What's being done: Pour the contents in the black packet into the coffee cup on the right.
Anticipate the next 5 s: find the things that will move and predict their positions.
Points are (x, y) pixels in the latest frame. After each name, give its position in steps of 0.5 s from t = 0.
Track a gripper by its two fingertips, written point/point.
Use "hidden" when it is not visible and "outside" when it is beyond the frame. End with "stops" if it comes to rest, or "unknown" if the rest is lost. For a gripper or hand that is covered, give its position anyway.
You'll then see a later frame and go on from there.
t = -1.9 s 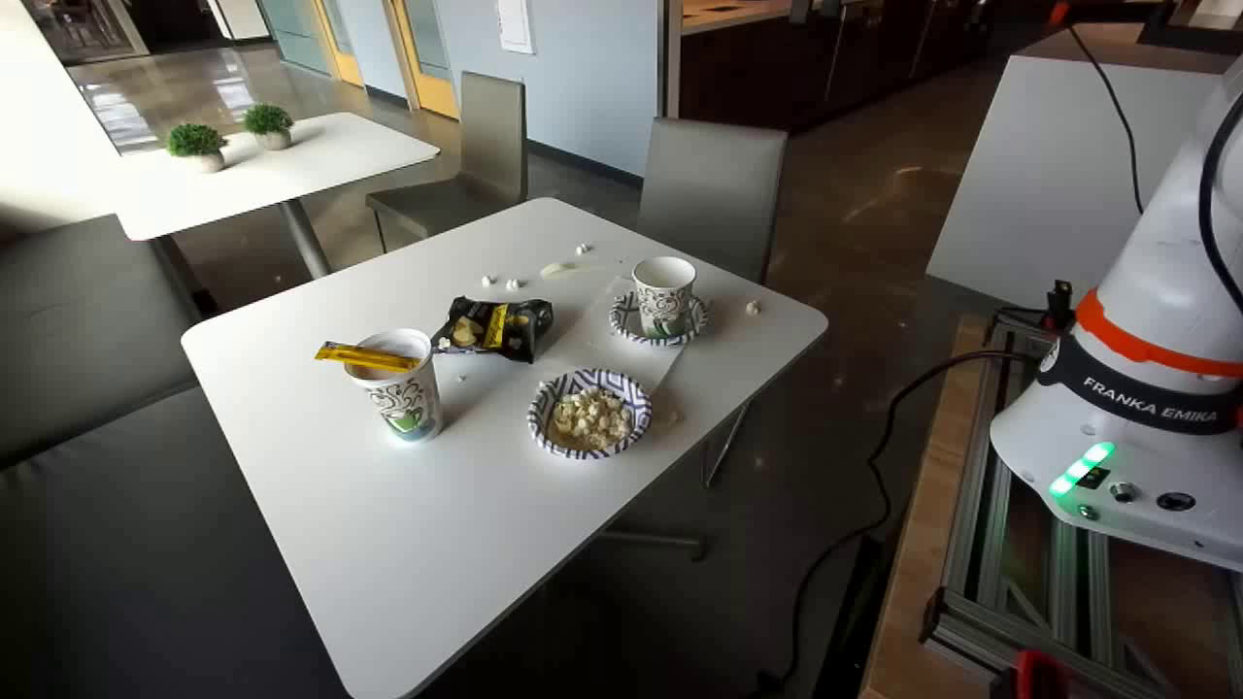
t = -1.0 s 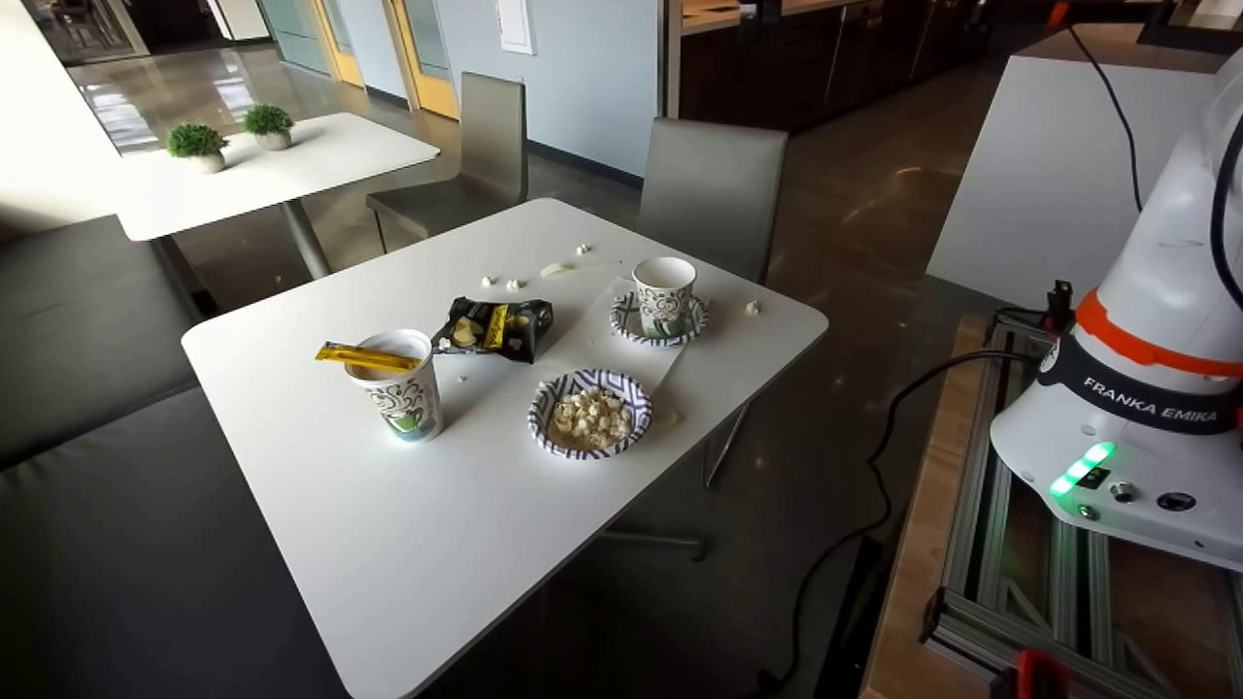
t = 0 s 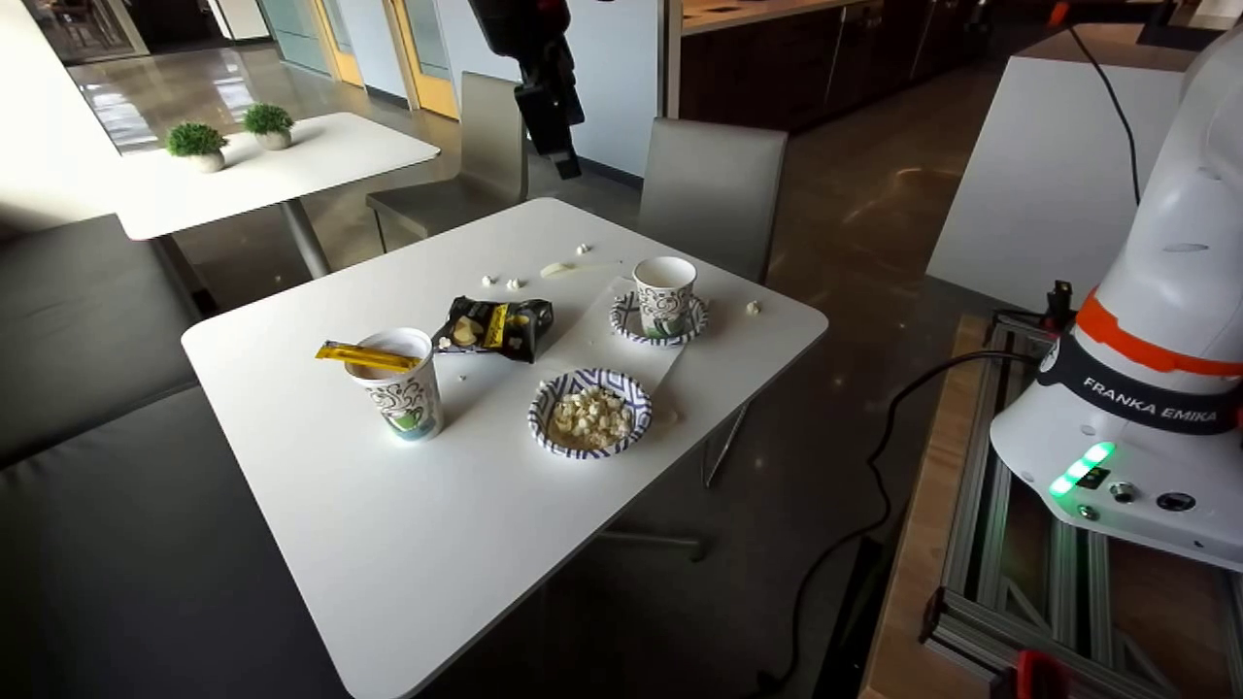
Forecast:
black popcorn packet: (493, 328) (493, 328) (493, 328) (493, 328) (493, 328) (493, 328) (493, 331) (491, 329) (483, 306) (482, 260) (508, 228)
gripper: (575, 121)/(572, 171) (571, 111)/(569, 161) (541, 184)/(534, 236) (527, 281)/(514, 331) (500, 301)/(477, 348) (485, 320)/(472, 355) (483, 334)/(476, 359) (483, 346)/(482, 351) (474, 320)/(473, 320) (478, 230)/(478, 230) (520, 216)/(519, 216)

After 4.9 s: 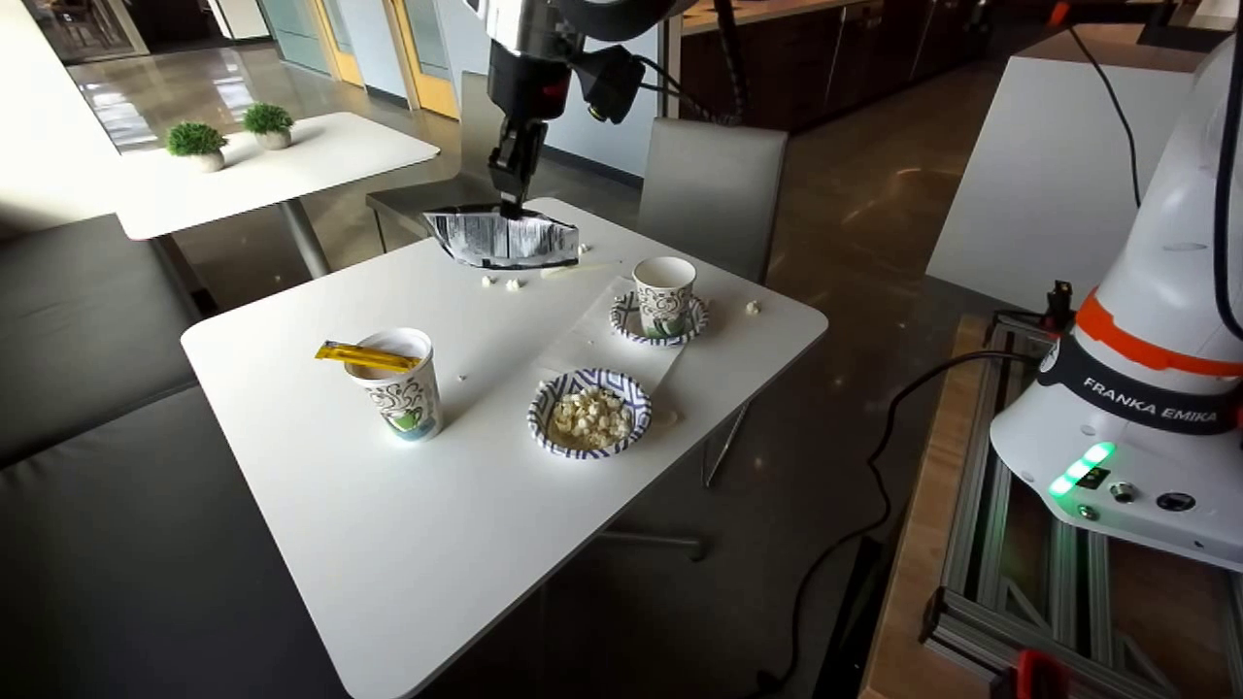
black popcorn packet: (503, 237) (523, 202) (555, 186) (555, 186) (562, 183) (569, 178) (582, 159) (597, 151) (610, 144) (601, 120) (608, 117)
popcorn piece: hidden hidden (625, 252) (620, 252) (598, 299) (577, 346) stops
gripper: (511, 215)/(511, 216) (533, 185)/(533, 185) (569, 166)/(569, 166) (569, 166)/(568, 166) (569, 165)/(569, 165) (581, 158)/(581, 158) (597, 145)/(597, 145) (617, 132)/(616, 132) (634, 133)/(634, 133) (630, 112)/(630, 112) (639, 110)/(639, 110)

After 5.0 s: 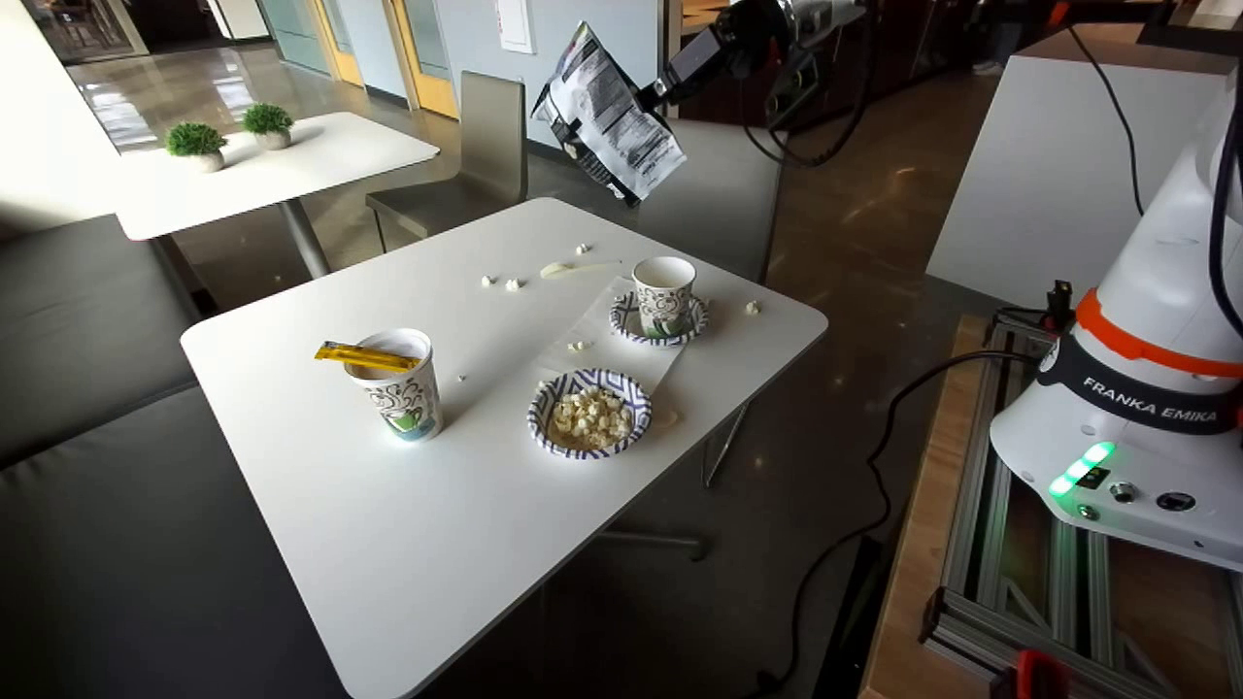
black popcorn packet: (608, 117) (609, 115) (611, 114) (612, 115) (613, 125) (613, 136) (615, 141) (619, 141) (622, 140) (631, 115) (638, 93)
gripper: (639, 110)/(639, 110) (650, 111)/(651, 111) (646, 109)/(646, 108) (644, 112)/(644, 112) (639, 120)/(639, 120) (631, 126)/(631, 126) (639, 136)/(639, 136) (643, 142)/(643, 142) (651, 143)/(651, 143) (664, 101)/(664, 101) (673, 72)/(674, 72)

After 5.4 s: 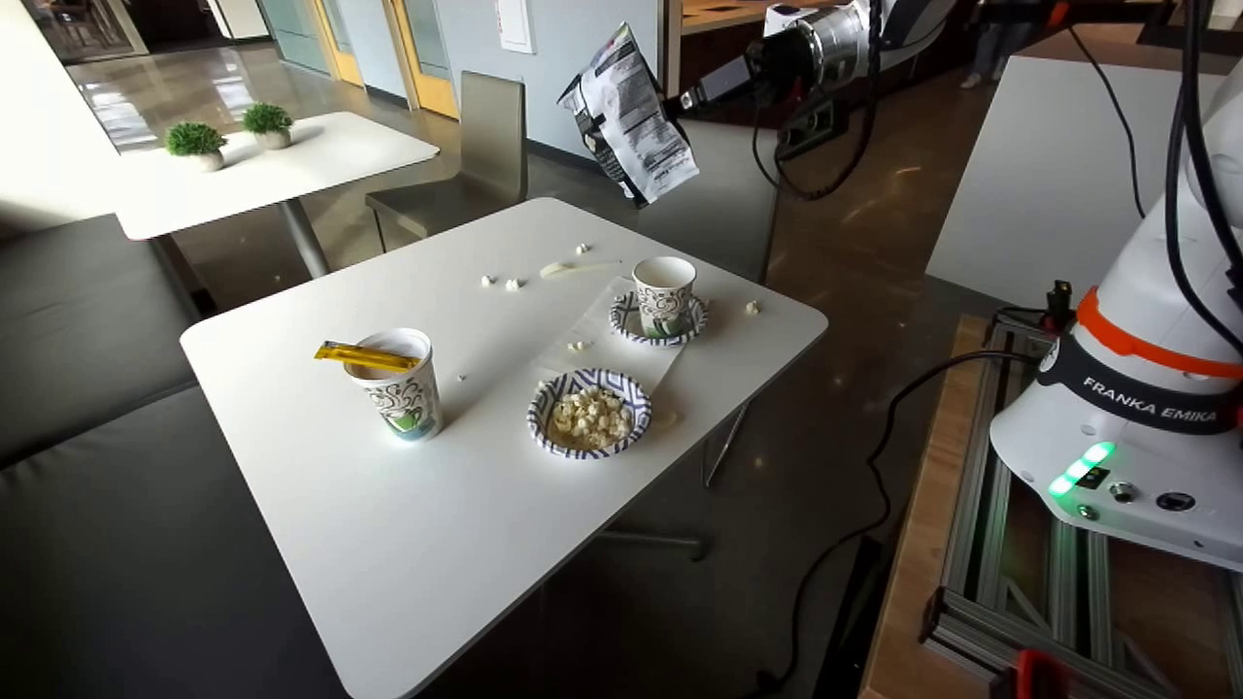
black popcorn packet: (627, 117) (629, 142) (631, 138) (630, 136) (626, 140) (619, 155) (617, 166) stops
gripper: (663, 117)/(663, 116) (661, 143)/(661, 143) (664, 135)/(664, 135) (664, 135)/(664, 135) (661, 138)/(661, 138) (651, 154)/(651, 154) (649, 165)/(649, 165) stops

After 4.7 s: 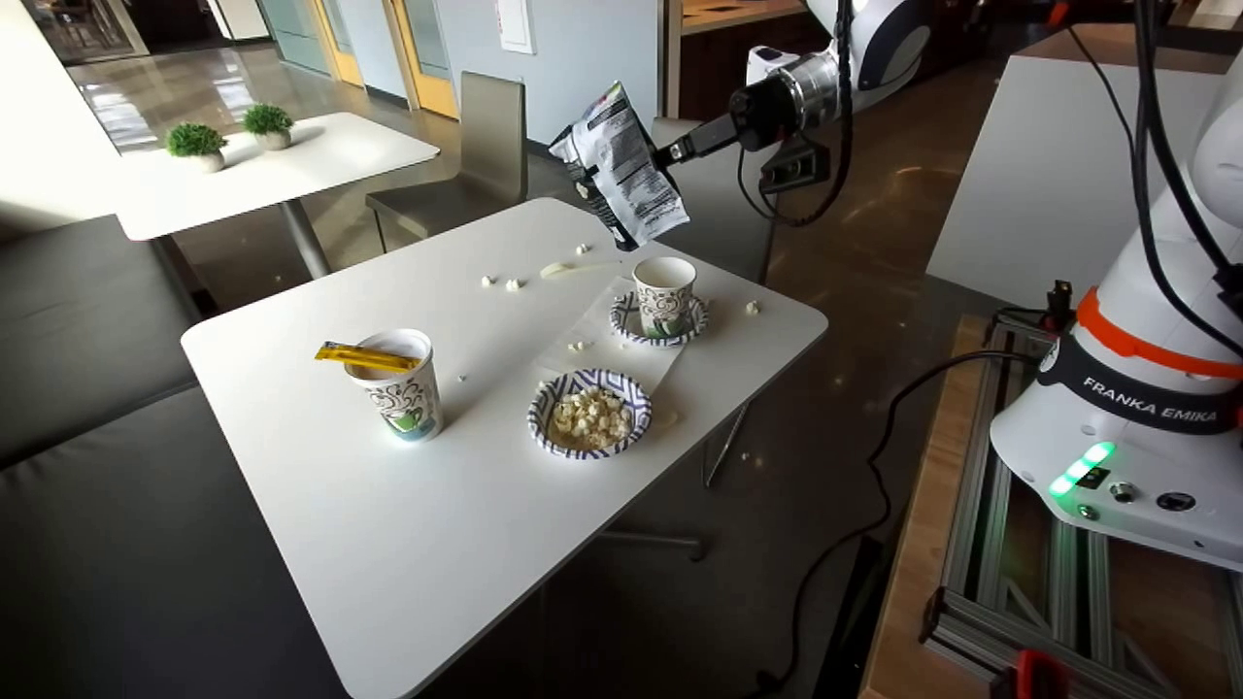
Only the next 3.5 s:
black popcorn packet: (618, 167) (613, 178) (563, 214) (512, 211) (526, 254) (538, 289) (539, 312) (537, 317)
gripper: (653, 167)/(654, 167) (651, 170)/(651, 170) (594, 203)/(595, 203) (534, 200)/(534, 201) (537, 248)/(537, 248) (554, 289)/(554, 291) (577, 337)/(586, 362) (532, 305)/(543, 341)

